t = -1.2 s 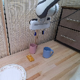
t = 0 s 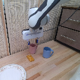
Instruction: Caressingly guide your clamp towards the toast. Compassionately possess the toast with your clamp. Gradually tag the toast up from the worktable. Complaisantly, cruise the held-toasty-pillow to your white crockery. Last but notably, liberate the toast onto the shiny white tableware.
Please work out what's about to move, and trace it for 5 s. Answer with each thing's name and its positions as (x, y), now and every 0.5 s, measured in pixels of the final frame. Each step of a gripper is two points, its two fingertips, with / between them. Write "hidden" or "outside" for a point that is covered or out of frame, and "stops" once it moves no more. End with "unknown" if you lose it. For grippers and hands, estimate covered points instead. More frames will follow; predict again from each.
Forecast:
golden toast: (30, 58) (30, 58) (30, 58) (30, 58) (30, 56) (30, 54) (29, 52) (25, 49) (19, 50) (14, 60) (11, 68)
gripper: (37, 42)/(30, 44) (35, 48)/(28, 50) (35, 53)/(28, 55) (35, 57)/(28, 59) (34, 59)/(30, 60) (34, 58)/(30, 59) (32, 50)/(28, 51) (28, 47)/(23, 49) (22, 49)/(16, 51) (16, 59)/(10, 62) (14, 70)/(7, 74)

